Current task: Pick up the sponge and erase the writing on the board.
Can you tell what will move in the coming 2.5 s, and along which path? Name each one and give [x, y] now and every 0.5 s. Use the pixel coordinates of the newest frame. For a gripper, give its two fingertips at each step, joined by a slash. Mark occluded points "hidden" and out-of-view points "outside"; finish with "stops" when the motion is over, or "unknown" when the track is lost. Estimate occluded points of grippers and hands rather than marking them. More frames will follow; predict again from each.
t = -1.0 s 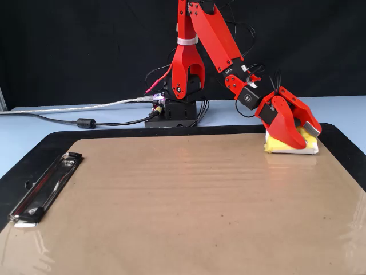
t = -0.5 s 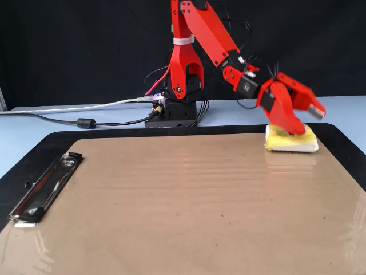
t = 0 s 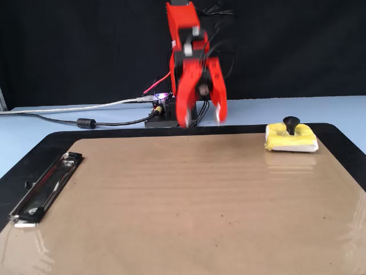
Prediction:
red robot gripper: [186, 127]/[219, 124] [161, 130]/[188, 127] [159, 130]/[182, 131] [168, 129]/[189, 134] stops

